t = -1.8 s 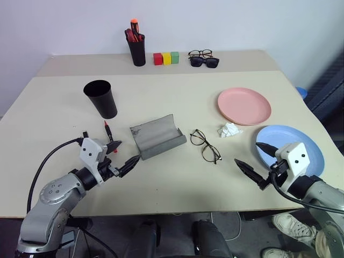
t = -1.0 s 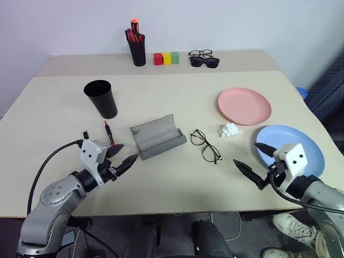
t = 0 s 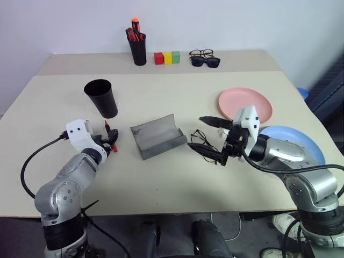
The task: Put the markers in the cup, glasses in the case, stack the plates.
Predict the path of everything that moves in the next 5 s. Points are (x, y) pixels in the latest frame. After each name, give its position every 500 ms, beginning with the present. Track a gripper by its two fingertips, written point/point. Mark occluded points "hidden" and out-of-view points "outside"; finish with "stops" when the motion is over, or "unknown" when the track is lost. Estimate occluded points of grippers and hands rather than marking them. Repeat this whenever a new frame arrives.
red and black pen: (110, 137) (110, 137) (110, 137) (110, 137) (105, 137) (105, 134) (83, 51) (70, 48) (88, 63) (91, 80) (95, 96)
gray glasses case: (158, 137) (158, 137) (158, 137) (158, 137) (158, 137) (158, 137) (155, 136) (155, 136) (155, 136) (152, 136) (149, 137)
round thin-framed glasses: (205, 146) (205, 146) (205, 146) (205, 146) (205, 146) (205, 146) (202, 144) (202, 144) (202, 144) (200, 144) (197, 144)
blue plate: (290, 152) (290, 152) (290, 152) (290, 152) (290, 152) (290, 152) (285, 149) (287, 150) (285, 149) (282, 148) (279, 147)
crumpled white tissue: (230, 130) hidden (230, 130) (230, 130) (230, 130) (230, 130) (226, 128) (226, 128) (226, 128) (223, 128) (220, 127)
left gripper: (107, 131)/(117, 130) (97, 126)/(108, 124) (95, 129)/(107, 125) (96, 131)/(109, 127) (95, 132)/(104, 129) (99, 128)/(104, 127) (77, 35)/(82, 35) (64, 37)/(71, 37) (83, 54)/(89, 54) (55, 60)/(74, 58) (27, 66)/(59, 62)
right gripper: (199, 118)/(187, 143) (195, 124)/(186, 150) (195, 125)/(187, 150) (198, 124)/(188, 149) (199, 126)/(189, 151) (198, 123)/(189, 149) (193, 113)/(183, 139) (195, 108)/(182, 133) (198, 110)/(185, 133) (194, 109)/(182, 133) (190, 109)/(180, 133)

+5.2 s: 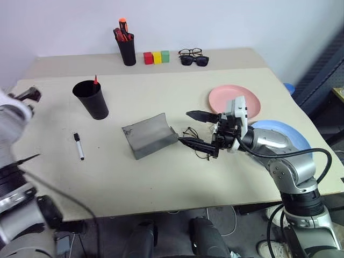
white marker with black cap: (79, 146) (83, 144) (82, 144) (81, 141) (89, 106) (77, 56) (81, 66) (89, 78) hidden (95, 99) (96, 99)
left gripper: (8, 97)/(33, 88) (42, 126)/(64, 126) (67, 132)/(83, 130) (75, 131)/(80, 130) (85, 90)/(91, 91) (70, 35)/(76, 35) (73, 46)/(81, 47) (79, 56)/(94, 56) (92, 69)/(116, 69) (135, 123)/(147, 132) (147, 142)/(155, 152)
right gripper: (186, 113)/(177, 138) (182, 116)/(175, 142) (187, 120)/(179, 145) (190, 116)/(180, 140) (192, 101)/(179, 124) (186, 95)/(175, 119) (186, 92)/(173, 116) (187, 91)/(174, 116) (197, 98)/(183, 122) (223, 134)/(210, 157) (234, 149)/(221, 172)

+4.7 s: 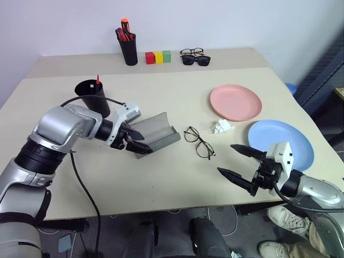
gray glasses case: (152, 135) (153, 135) (152, 138) (147, 146) (154, 147) (164, 148) stops
left gripper: (145, 139)/(153, 152) (149, 144)/(156, 152) (150, 151)/(154, 155) (140, 159)/(143, 164) (146, 161)/(149, 166) (157, 160)/(159, 169) (157, 158)/(159, 177) (148, 158)/(151, 176) (138, 158)/(143, 175) (136, 157)/(141, 175) (132, 159)/(139, 177)
right gripper: (230, 145)/(217, 168) (236, 151)/(224, 175) (241, 155)/(229, 180) (238, 153)/(226, 177) (235, 147)/(221, 170) (233, 143)/(218, 164) (224, 141)/(212, 163) (216, 138)/(206, 156) (207, 135)/(200, 150) (205, 135)/(198, 149) (200, 134)/(193, 148)

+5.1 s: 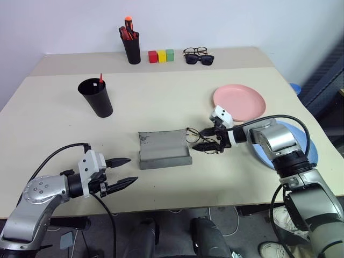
gray glasses case: (165, 149) (161, 152) (158, 154) (158, 155) (158, 156) (159, 156) (160, 157) (160, 157) (161, 162) (161, 166) (160, 167)
round thin-framed glasses: (202, 141) (200, 138) (180, 133) (164, 137) (161, 150) (160, 159) (160, 159) (160, 158) hidden hidden hidden
left gripper: (131, 160)/(138, 177) (130, 156)/(138, 174) (120, 152)/(129, 167) (110, 149)/(120, 163) (107, 147)/(118, 160) (112, 140)/(122, 151) (133, 138)/(140, 147) (154, 137)/(158, 143) (159, 153)/(162, 157) (168, 153)/(170, 164) (188, 130)/(191, 152)
right gripper: (198, 133)/(192, 147) (199, 133)/(196, 139) (180, 129)/(178, 132) (164, 133)/(163, 137) (164, 146)/(163, 155) (170, 150)/(166, 170) (195, 150)/(188, 171) (219, 151)/(210, 172) (232, 144)/(220, 164) (246, 141)/(230, 154) (258, 148)/(241, 156)

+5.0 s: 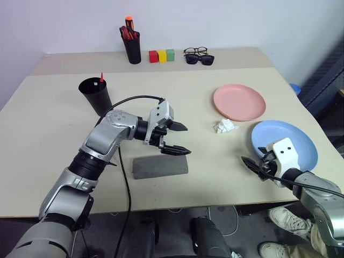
blue plate: (284, 148) (287, 145) (287, 125) (258, 96) (241, 99) (238, 99) (237, 98) (236, 96) (235, 96) (240, 96) (242, 97)
crumpled white tissue: (225, 127) (225, 127) (225, 127) (225, 127) (225, 127) (224, 126) (228, 115) (233, 102) (234, 96) (234, 104) (236, 105)
left gripper: (188, 130)/(191, 152) (189, 130)/(193, 152) (188, 129)/(193, 152) (177, 128)/(184, 149) (168, 128)/(178, 148) (166, 127)/(177, 146) (161, 125)/(173, 143) (156, 123)/(168, 141) (149, 120)/(164, 136) (138, 117)/(156, 130) (121, 120)/(142, 131)
right gripper: (258, 148)/(241, 156) (261, 147)/(251, 152) (261, 130)/(257, 132) (240, 104)/(236, 107) (234, 90)/(221, 100) (226, 113)/(213, 123) (228, 109)/(219, 115) (232, 99)/(227, 102) (243, 81)/(231, 86) (246, 94)/(232, 104) (257, 124)/(243, 136)

